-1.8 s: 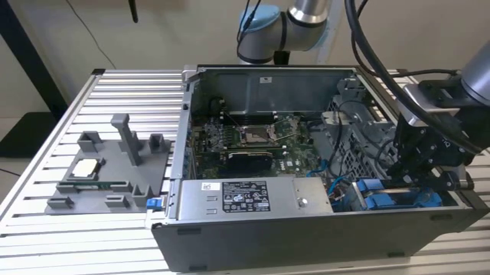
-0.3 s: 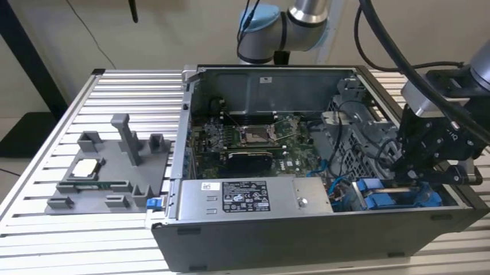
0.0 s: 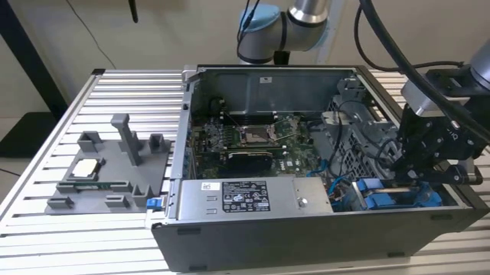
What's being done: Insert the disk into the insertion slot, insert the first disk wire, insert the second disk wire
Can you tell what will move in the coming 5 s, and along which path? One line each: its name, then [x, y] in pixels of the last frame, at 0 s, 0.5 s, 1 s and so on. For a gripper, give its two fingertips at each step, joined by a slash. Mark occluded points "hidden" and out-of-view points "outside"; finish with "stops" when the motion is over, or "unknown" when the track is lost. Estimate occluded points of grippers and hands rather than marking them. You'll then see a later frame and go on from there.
gripper: [398, 171]/[402, 177] [399, 168]/[404, 176] [401, 163]/[408, 174] [402, 162]/[409, 174] [405, 157]/[412, 169] [410, 151]/[417, 163] [405, 151]/[412, 163] [400, 151]/[407, 163] stops

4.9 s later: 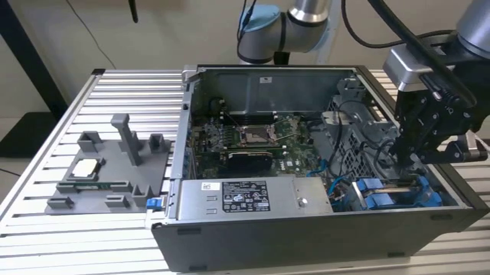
gripper: [398, 151]/[405, 162] [401, 155]/[404, 159] [401, 156]/[403, 160] [405, 159]/[407, 163] [402, 162]/[404, 166] [399, 163]/[401, 167] [400, 164]/[402, 167] [404, 165]/[406, 169] [401, 167]/[403, 170] stops

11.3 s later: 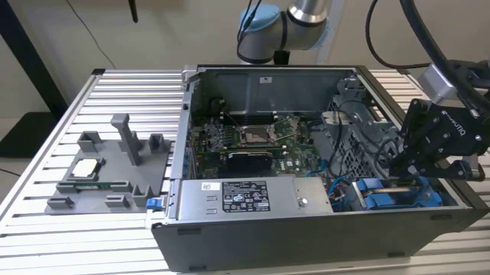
gripper: [397, 164]/[401, 172] [399, 162]/[403, 170] [403, 156]/[407, 164] [402, 151]/[407, 159] [403, 147]/[407, 155] [412, 150]/[414, 154] [417, 145]/[418, 148] [421, 141]/[423, 144] [423, 144]/[425, 148] [424, 149]/[426, 153] [427, 153]/[430, 156]

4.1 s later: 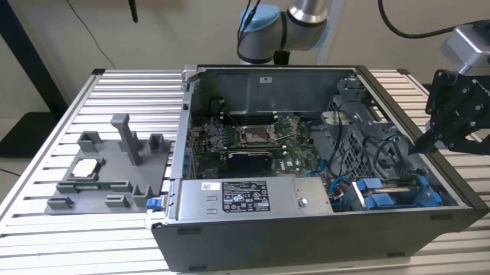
gripper: [423, 145]/[425, 149] [425, 149]/[427, 153] [427, 153]/[429, 157] [424, 155]/[426, 159] [424, 159]/[427, 163] [421, 163]/[424, 167] [418, 167]/[420, 171] [415, 171]/[417, 175] [409, 175]/[411, 178] [403, 171]/[405, 174] [403, 170]/[404, 173]

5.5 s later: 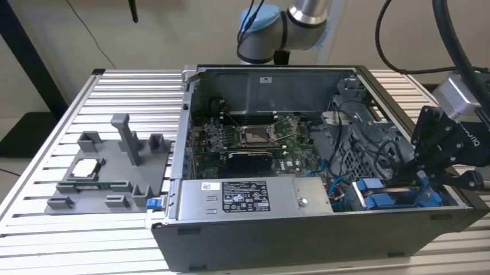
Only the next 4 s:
gripper: [407, 173]/[409, 176] [407, 175]/[409, 179] [406, 174]/[407, 178] [406, 173]/[407, 177] [407, 174]/[408, 178] [406, 173]/[409, 179] [407, 169]/[410, 177] [410, 162]/[414, 170] [412, 156]/[416, 165]

